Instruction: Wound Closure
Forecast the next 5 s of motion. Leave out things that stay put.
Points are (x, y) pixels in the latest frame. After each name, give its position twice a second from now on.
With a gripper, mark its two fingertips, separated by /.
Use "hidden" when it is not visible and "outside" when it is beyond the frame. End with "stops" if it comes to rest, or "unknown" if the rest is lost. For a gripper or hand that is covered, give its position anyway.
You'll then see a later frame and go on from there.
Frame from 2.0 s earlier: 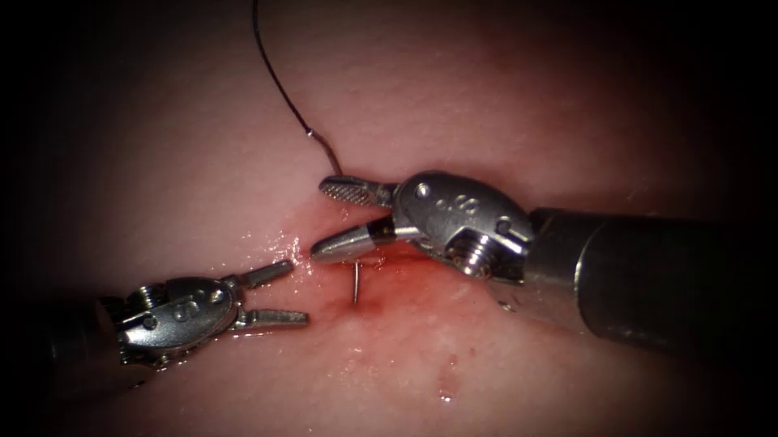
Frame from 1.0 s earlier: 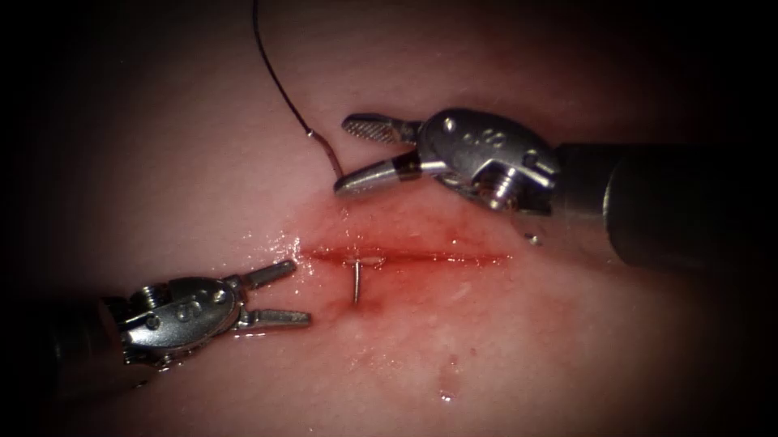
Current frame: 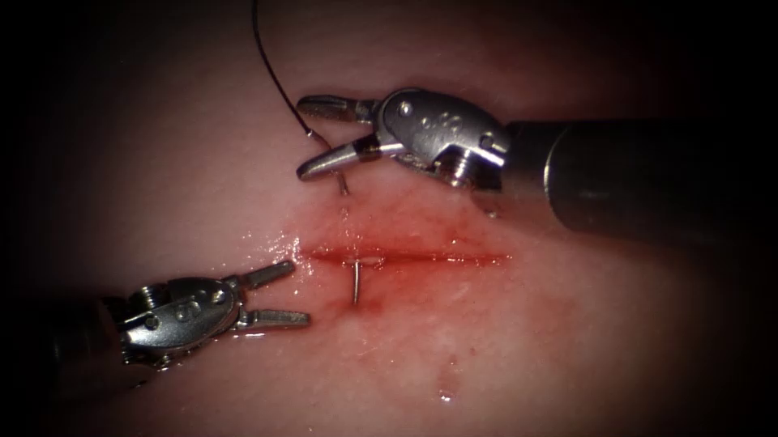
curved suture needle: (343, 218) (343, 218) (345, 213) (347, 200) (346, 194) (344, 198) (343, 209) (342, 219) (340, 241) (339, 257) (339, 254)
black suture thread: (271, 68) (271, 68) (273, 63) (291, 54) (295, 49) (296, 50) (295, 54) (297, 58) (295, 70) (290, 80) (298, 78)
left gripper: (294, 265)/(310, 319) (295, 268)/(310, 318) (307, 288)/(314, 314) (333, 308)/(334, 322) (336, 308)/(338, 322) (337, 304)/(338, 317) (335, 296)/(337, 310) (333, 291)/(334, 306) stops
right gripper: (299, 104)/(298, 174) (294, 115)/(294, 173) (292, 130)/(291, 152) (297, 115)/(297, 139) (295, 106)/(295, 130) (296, 109)/(294, 133) (299, 120)/(293, 143) (306, 134)/(297, 155) (306, 165)/(298, 182) (303, 183)/(295, 200) (309, 180)/(299, 197)

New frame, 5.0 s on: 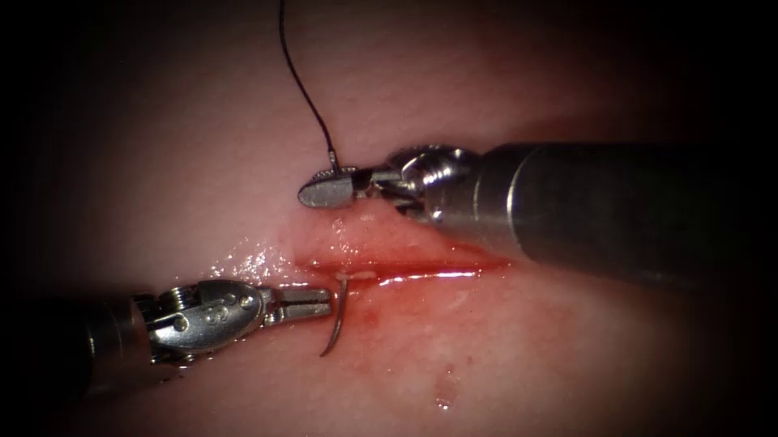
curved suture needle: (339, 254) (339, 240) (342, 238) (344, 236) (347, 235) (348, 235) (353, 226) (352, 224) (348, 231) (343, 246) (334, 267)
black suture thread: (298, 78) (295, 70) (299, 73) (301, 71) (303, 70) (305, 70) (311, 71) (307, 73) (303, 81) (291, 97) (295, 113)
left gripper: (329, 294)/(331, 311) (327, 289)/(328, 307) (320, 279)/(325, 312) (326, 280)/(329, 325) (344, 270)/(344, 339) (367, 273)/(369, 333) (383, 281)/(383, 309) (380, 273)/(380, 302) (373, 270)/(372, 300) (367, 278)/(365, 305) (356, 282)/(354, 301)
right gripper: (309, 180)/(299, 197) (314, 140)/(299, 166) (338, 130)/(327, 169) (401, 128)/(387, 173) (414, 148)/(402, 196) (421, 157)/(409, 207) (429, 163)/(417, 214) (427, 168)/(416, 221) (426, 173)/(415, 225) (425, 176)/(413, 227) (424, 178)/(412, 231)

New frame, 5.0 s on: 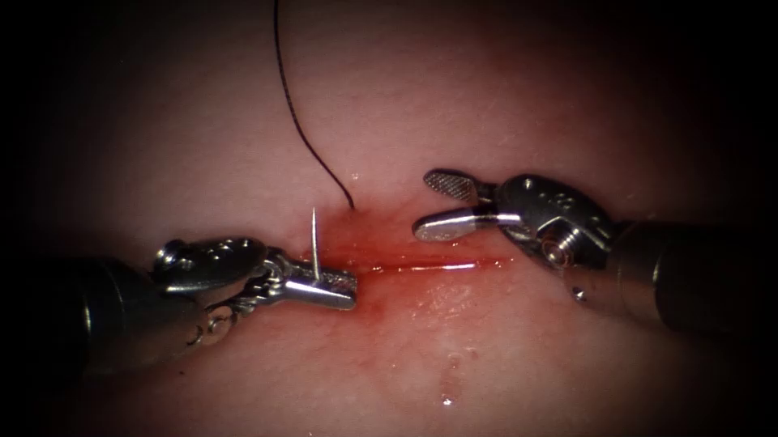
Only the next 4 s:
curved suture needle: (334, 267) (314, 286) (274, 291) (239, 193) (192, 92) (183, 76) (204, 119) (229, 151) (247, 175)
black suture thread: (295, 113) (340, 101) (348, 140) (349, 137) (340, 131) (326, 134) (314, 146) (307, 147) (303, 151)
left gripper: (356, 282)/(354, 301) (329, 283)/(327, 297) (291, 285)/(286, 300) (250, 212)/(248, 244) (200, 103)/(206, 142) (194, 88)/(204, 124) (222, 149)/(232, 183) (244, 191)/(251, 222) (259, 221)/(265, 252)
right gripper: (424, 178)/(412, 231) (423, 182)/(411, 233) (422, 183)/(410, 235) (422, 188)/(409, 238) (421, 192)/(408, 242) (419, 195)/(407, 246) (417, 195)/(405, 249) (413, 191)/(401, 248) (411, 187)/(399, 248)

